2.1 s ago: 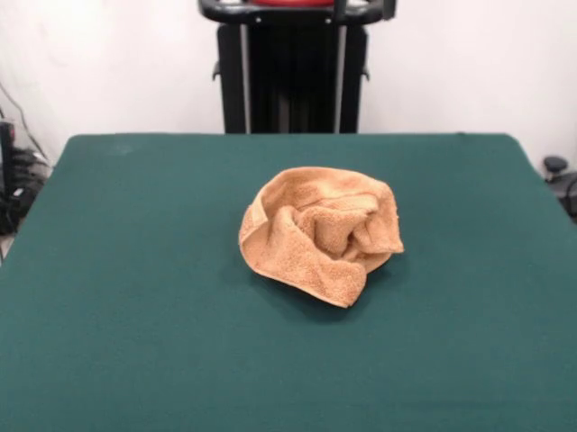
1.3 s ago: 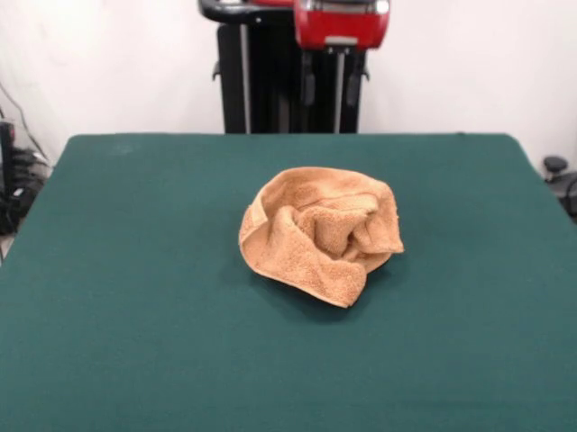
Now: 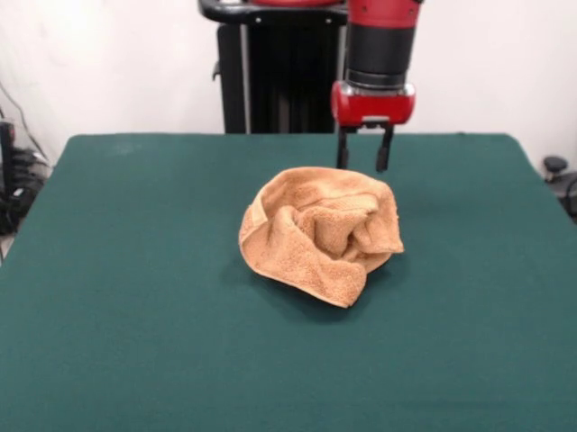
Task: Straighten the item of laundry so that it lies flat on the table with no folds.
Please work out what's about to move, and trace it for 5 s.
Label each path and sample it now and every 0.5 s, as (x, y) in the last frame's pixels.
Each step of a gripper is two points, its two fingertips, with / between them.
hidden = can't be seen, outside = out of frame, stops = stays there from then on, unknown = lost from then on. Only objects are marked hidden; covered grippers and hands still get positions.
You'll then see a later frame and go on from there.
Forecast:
orange towel: (321, 230) (321, 230) (321, 230) (321, 230) (321, 231) (319, 236) (315, 245) (317, 253) stops
red robot gripper with black fingers: (342, 170)/(381, 171) (336, 181)/(375, 182) (339, 179)/(377, 181) (345, 171)/(386, 173) (343, 179)/(387, 181) (336, 202)/(383, 203) (322, 232)/(370, 231) (322, 266)/(366, 266) (325, 279)/(364, 277) (332, 282)/(357, 277) (333, 282)/(359, 276)

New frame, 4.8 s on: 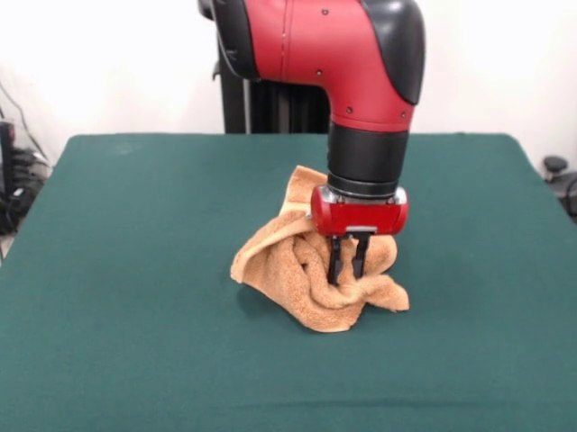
orange towel: (318, 255) (319, 253) (318, 249) (323, 225) (325, 184) (334, 155) (336, 136) (343, 129) (346, 127) (352, 123) (353, 125)
red robot gripper with black fingers: (333, 283)/(358, 278) (334, 277)/(360, 272) (339, 262)/(365, 258) (349, 221)/(374, 219) (346, 165)/(371, 163) (334, 121)/(358, 121) (338, 96)/(363, 95) (347, 85)/(373, 85) (351, 82)/(377, 82) (354, 74)/(380, 74) (357, 78)/(384, 78)

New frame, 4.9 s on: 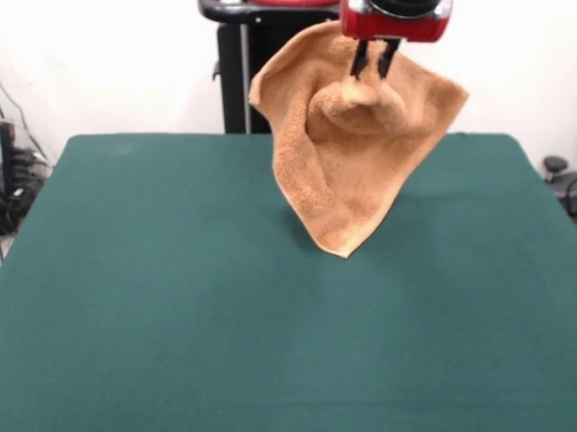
orange towel: (352, 124) (359, 131) (370, 147) (377, 162) (382, 220) (395, 277) (403, 300) stops
red robot gripper with black fingers: (355, 77)/(382, 77) (364, 84)/(393, 83) (383, 112)/(416, 112) (403, 140)/(437, 139) (397, 151)/(452, 150) (413, 148)/(476, 147) (426, 144)/(491, 143) (424, 158)/(489, 156) (405, 193)/(458, 194) (382, 198)/(410, 200) (347, 195)/(388, 200)

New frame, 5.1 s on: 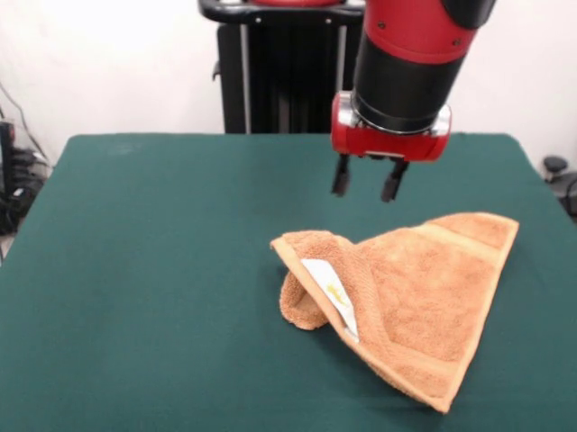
orange towel: (403, 300) (403, 300) (403, 300) (403, 300) (403, 300) (406, 304) (416, 314) (435, 328) (454, 339) (469, 342) (474, 340)
red robot gripper with black fingers: (338, 194)/(387, 201) (345, 195)/(396, 200) (355, 200)/(406, 204) (363, 230)/(413, 233) (374, 286)/(418, 291) (386, 320)/(430, 319) (402, 338)/(446, 334) (432, 359)/(478, 356) (468, 374)/(520, 374) (501, 373)/(556, 376) (516, 367)/(570, 370)

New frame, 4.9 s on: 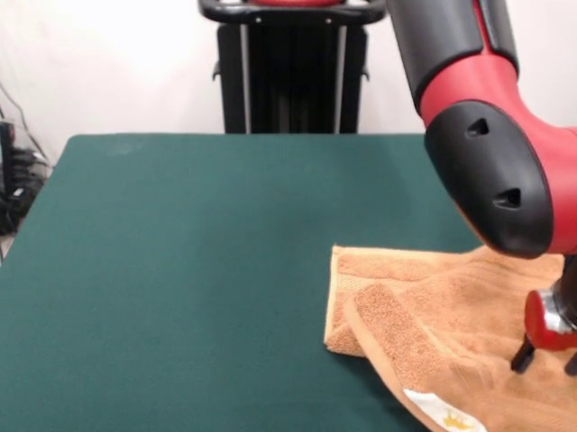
red robot gripper with black fingers: (517, 371)/(571, 374) (509, 340)/(565, 344) (488, 258)/(552, 265) (469, 232)/(541, 247) (396, 260)/(465, 277) (338, 231)/(399, 250) (303, 236)/(360, 251) (300, 247)/(353, 259) (312, 255)/(365, 265) (317, 283)/(369, 289) (316, 311)/(368, 315)

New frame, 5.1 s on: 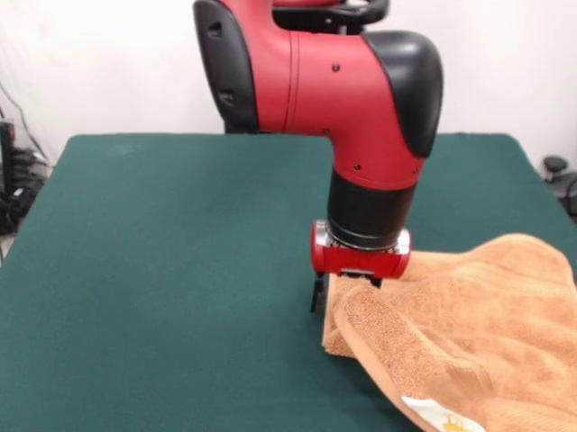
orange towel: (473, 340) (473, 341) (473, 341) (472, 341) (439, 348) (408, 340) (391, 333) (381, 321) (376, 310) (376, 305) (376, 303)
red robot gripper with black fingers: (316, 313)/(368, 317) (347, 317)/(364, 319) (347, 317)/(364, 319) (344, 317)/(361, 319) (309, 310)/(327, 310) (277, 297)/(295, 296) (268, 282)/(286, 282) (257, 260)/(296, 260) (261, 232)/(302, 235) (274, 205)/(313, 206) (281, 202)/(319, 201)

